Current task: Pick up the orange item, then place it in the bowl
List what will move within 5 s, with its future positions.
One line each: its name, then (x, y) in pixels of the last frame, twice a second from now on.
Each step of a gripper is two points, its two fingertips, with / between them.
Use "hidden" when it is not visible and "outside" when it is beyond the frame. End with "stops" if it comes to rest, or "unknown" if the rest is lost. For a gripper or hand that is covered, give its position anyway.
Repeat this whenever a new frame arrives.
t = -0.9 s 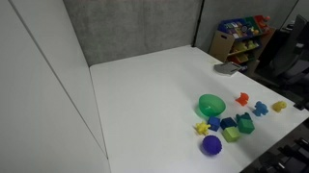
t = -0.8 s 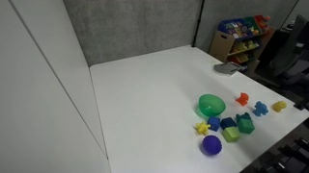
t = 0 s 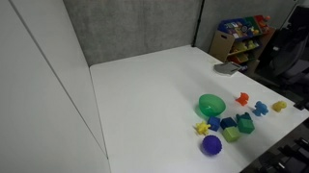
orange animal toy: (242, 99) (242, 99) (242, 99) (242, 99) (242, 99) (242, 99) (242, 99) (243, 99) (240, 94) (232, 87) (225, 90)
gripper: (289, 53)/(275, 56) (277, 62)/(262, 66) (267, 73)/(253, 76) (265, 76)/(251, 79) (263, 80)/(250, 82) (261, 88)/(248, 90) (256, 91)/(244, 94) (251, 95)/(242, 98) (245, 93)/(241, 94) (235, 82)/(232, 83) (228, 86)/(226, 87)

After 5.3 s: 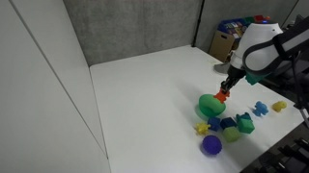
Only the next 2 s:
orange animal toy: (222, 95) (217, 99) (213, 102) (209, 105) (209, 105)
gripper: (226, 92)/(224, 93) (226, 94)/(221, 98) (239, 86)/(229, 91) (262, 73)/(250, 77) (287, 51)/(273, 54)

